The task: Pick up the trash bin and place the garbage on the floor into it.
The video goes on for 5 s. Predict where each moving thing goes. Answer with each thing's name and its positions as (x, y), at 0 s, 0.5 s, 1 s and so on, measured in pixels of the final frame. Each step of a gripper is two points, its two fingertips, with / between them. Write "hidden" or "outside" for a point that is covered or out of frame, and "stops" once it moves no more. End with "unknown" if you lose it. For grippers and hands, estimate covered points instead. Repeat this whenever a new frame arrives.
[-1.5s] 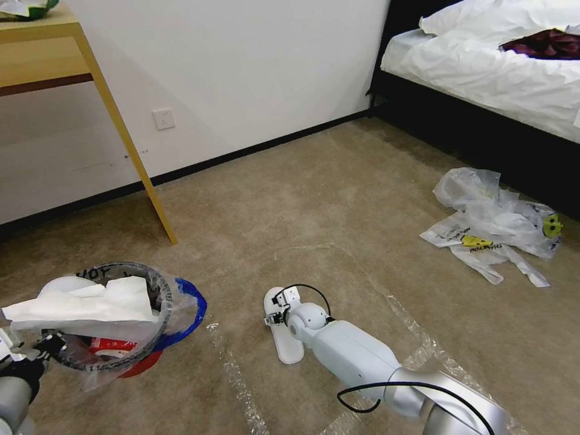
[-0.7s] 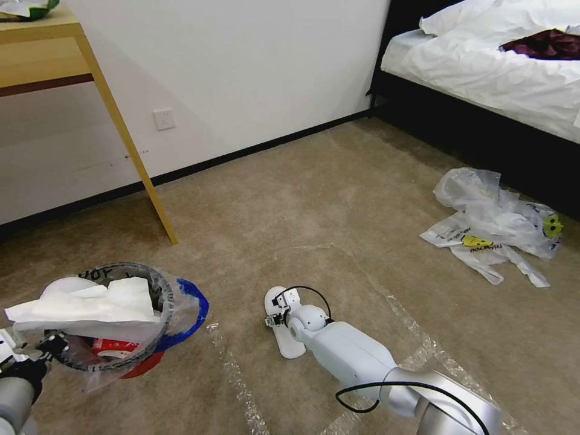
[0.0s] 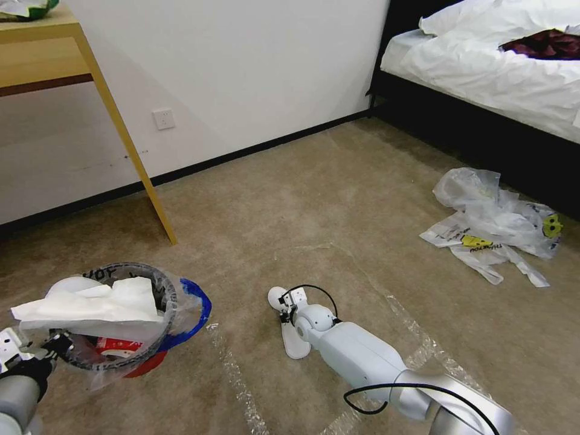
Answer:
white slipper: (289, 323) (291, 292) (293, 262) (295, 232) (218, 167) (142, 162) (121, 218) (143, 254) (144, 276) (151, 286) (156, 288)
red trash bin with liner: (120, 320) (125, 319) (130, 317) (135, 316) (149, 315) (161, 313) (166, 314) stops
robot's left gripper: (69, 325)/(70, 324) (71, 325)/(71, 324) (81, 323)/(81, 322) (91, 318)/(92, 318) (101, 314)/(102, 313) (117, 313)/(118, 312) (123, 311)/(123, 311) (123, 311)/(124, 310) (124, 310)/(124, 309) (125, 310)/(126, 310) (128, 311)/(129, 311)
robot's right gripper: (288, 309)/(283, 310) (288, 309)/(287, 309) (294, 272)/(294, 272) (289, 209)/(288, 209) (228, 148)/(227, 148) (120, 150)/(119, 151) (114, 220)/(113, 221) (137, 247)/(137, 248) (132, 267)/(131, 268) (142, 274)/(141, 275) (142, 271)/(142, 272)

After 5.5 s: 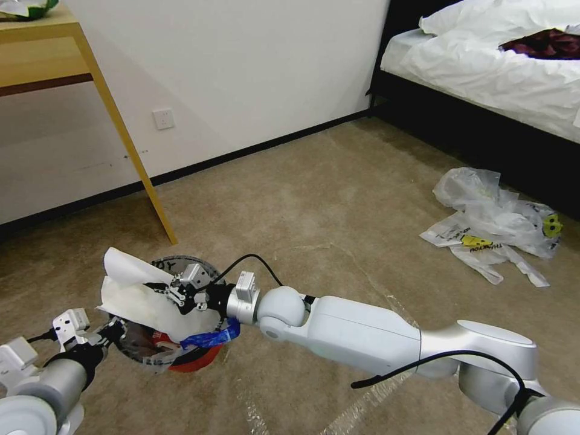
white slipper: (159, 290) (161, 293) (163, 296) (165, 300) (165, 297) (165, 294) (165, 292) stops
robot's right gripper: (147, 279)/(147, 280) (150, 284)/(149, 285) (153, 288)/(153, 288) (155, 292)/(155, 293) (158, 291)/(158, 292) (164, 277)/(151, 298) (171, 269)/(147, 307) (172, 264)/(149, 299) (174, 259)/(151, 293) (173, 243)/(148, 277) (177, 203)/(147, 234)

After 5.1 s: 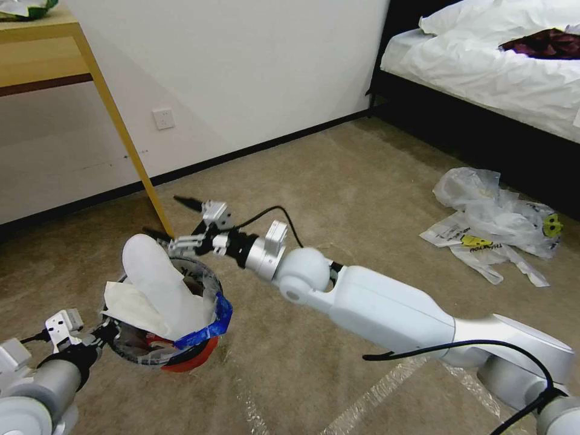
white slipper: (165, 287) (159, 287) (163, 294) (167, 299) (167, 302) (168, 305) (168, 308) (168, 310) stops
red trash bin with liner: (165, 314) (161, 314) (164, 322) (168, 326) (168, 330) (169, 334) (169, 338) stops
robot's left gripper: (122, 312)/(122, 311) (118, 312)/(118, 311) (119, 316)/(119, 315) (127, 323)/(128, 322) (125, 321)/(126, 321) (127, 326)/(128, 326) (130, 334)/(130, 333) (130, 337)/(131, 336) stops
robot's right gripper: (183, 190)/(152, 221) (267, 121)/(232, 144) (319, 111)/(285, 129) (344, 111)/(309, 127) (362, 106)/(326, 119) (371, 106)/(335, 119) (375, 107)/(339, 120) (371, 111)/(335, 123) (368, 114)/(333, 126) stops

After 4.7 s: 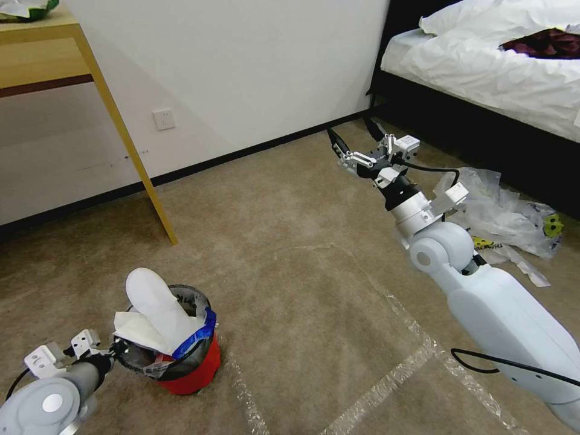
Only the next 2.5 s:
white slipper: (163, 311) (169, 314) (179, 315) (174, 318) (169, 320) (169, 320)
robot's left gripper: (131, 341)/(132, 341) (127, 340)/(136, 334) (115, 339)/(143, 319) (98, 333)/(135, 309) (79, 334)/(119, 310) (67, 288)/(115, 272)
robot's right gripper: (367, 116)/(332, 129) (367, 116)/(331, 129) (366, 117)/(330, 130) (365, 118)/(330, 132) (356, 124)/(321, 138) (426, 101)/(384, 105)

